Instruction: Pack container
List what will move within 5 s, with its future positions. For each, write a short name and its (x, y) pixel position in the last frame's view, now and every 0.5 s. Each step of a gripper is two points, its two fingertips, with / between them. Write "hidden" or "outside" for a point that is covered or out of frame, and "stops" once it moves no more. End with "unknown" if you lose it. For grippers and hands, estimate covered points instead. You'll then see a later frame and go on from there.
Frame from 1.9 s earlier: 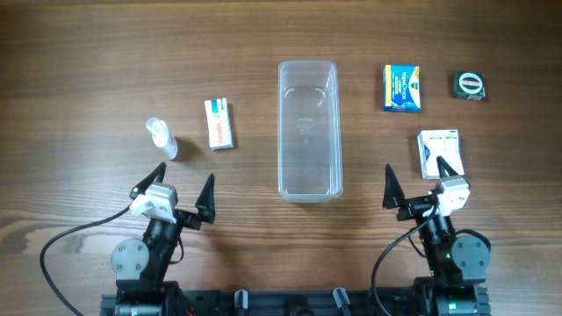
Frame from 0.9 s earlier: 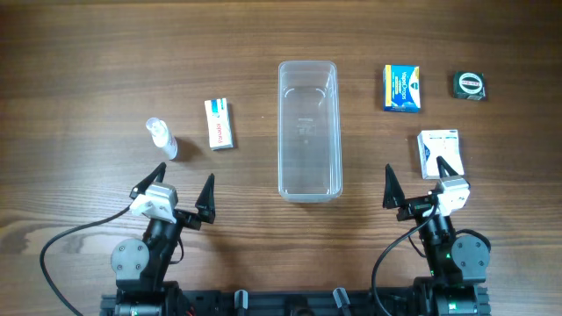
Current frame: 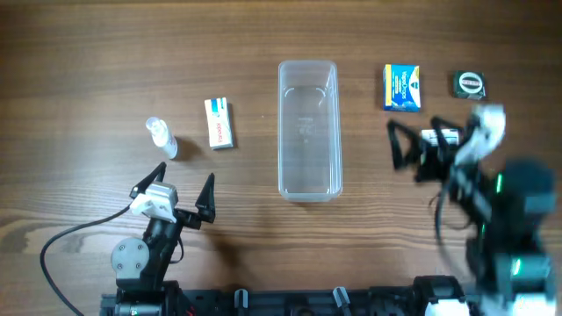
blue and yellow VapoDrops box: (401, 88) (401, 88) (401, 88) (401, 88) (400, 88) (397, 87) (399, 78) (328, 88) (308, 123) (307, 131) (307, 131)
robot's right gripper: (393, 121)/(432, 118) (389, 57)/(432, 55) (387, 81)/(426, 81) (383, 92)/(420, 92) (377, 94)/(415, 93) (383, 94)/(414, 94) (383, 82)/(412, 85) (294, 102)/(328, 100) (293, 104)/(328, 104) (338, 60)/(389, 53) (454, 74)/(503, 87)

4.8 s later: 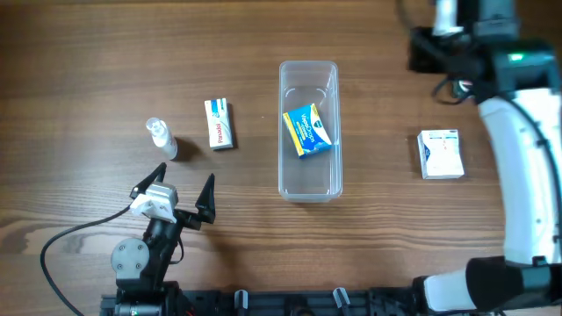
white box with blue print: (440, 154) (440, 154) (440, 154) (440, 154) (440, 154) (440, 154) (416, 139) (358, 102) (321, 107) (310, 122) (309, 133)
robot's right gripper: (417, 45)/(450, 46) (429, 126)/(474, 136) (425, 139)/(468, 135) (429, 144)/(470, 141) (423, 149)/(463, 146) (416, 161)/(454, 159) (426, 152)/(451, 153) (353, 99)/(379, 98) (302, 110)/(331, 107) (290, 128)/(317, 124) (292, 132)/(324, 127)

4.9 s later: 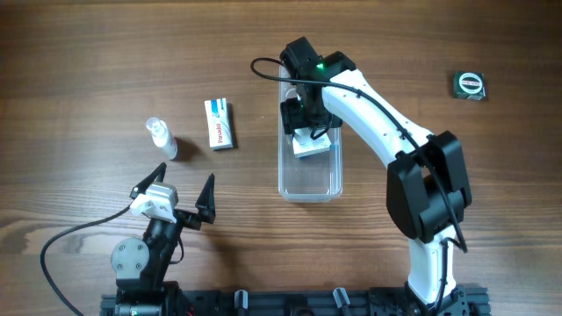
white box with blue print: (308, 133) (310, 133) (310, 133) (310, 133) (310, 133) (309, 128) (306, 120) (305, 114) stops
robot's right gripper: (290, 129)/(321, 125) (294, 118)/(325, 113) (321, 161)/(321, 161) (315, 164)/(315, 164) (315, 166)/(315, 166) (314, 163)/(314, 163) (312, 152)/(312, 152) (311, 144)/(313, 144) (388, 65)/(438, 73) (465, 52)/(511, 62) (459, 71)/(498, 75)

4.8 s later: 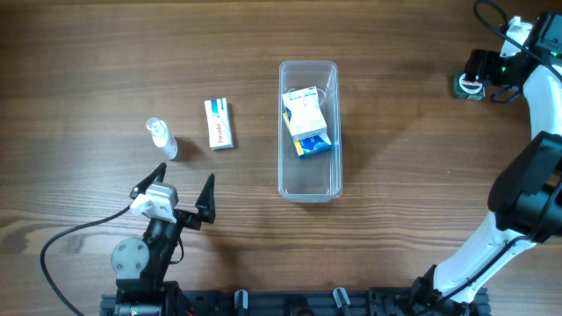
small dark green box with round logo: (469, 85) (469, 85) (469, 85) (469, 85) (469, 85) (468, 85) (426, 60) (325, 87) (301, 106) (299, 111) (297, 112)
robot's right gripper: (466, 67)/(507, 73) (457, 73)/(496, 77) (451, 78)/(488, 82) (444, 85)/(481, 88) (451, 84)/(480, 88) (453, 84)/(477, 88) (433, 53)/(460, 55) (298, 97)/(323, 88) (291, 107)/(318, 102) (297, 101)/(310, 99) (290, 116)/(293, 116)

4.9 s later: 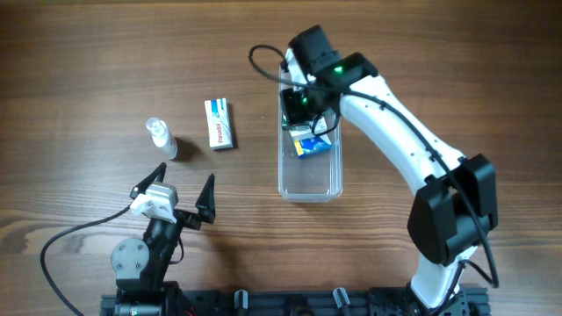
robot's left gripper: (165, 165)/(211, 176) (165, 165)/(211, 176) (165, 165)/(211, 176) (165, 165)/(211, 176) (165, 165)/(211, 176) (169, 163)/(214, 177) (201, 156)/(238, 186) (190, 123)/(240, 118) (209, 132)/(250, 123) (202, 132)/(241, 125) (202, 133)/(241, 129)
robot's right gripper: (288, 115)/(291, 115) (297, 116)/(300, 116) (308, 111)/(311, 110) (363, 62)/(405, 67) (483, 71)/(520, 103) stops

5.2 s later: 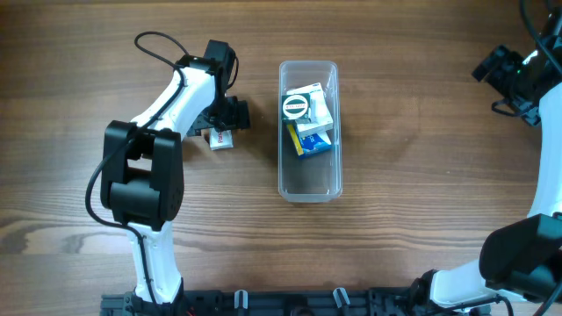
white Panadol box: (219, 124) (220, 124) (237, 127) (285, 138) (308, 169) (314, 183) hidden hidden (319, 169) stops
robot's left gripper: (203, 133)/(241, 128) (213, 132)/(232, 130) (215, 137)/(227, 135) (266, 138)/(279, 137) (309, 153)/(327, 151) (314, 147)/(331, 147) (296, 187)/(296, 187) (308, 201)/(308, 201) (325, 179)/(325, 179) (245, 127)/(289, 125) (126, 106)/(174, 93)

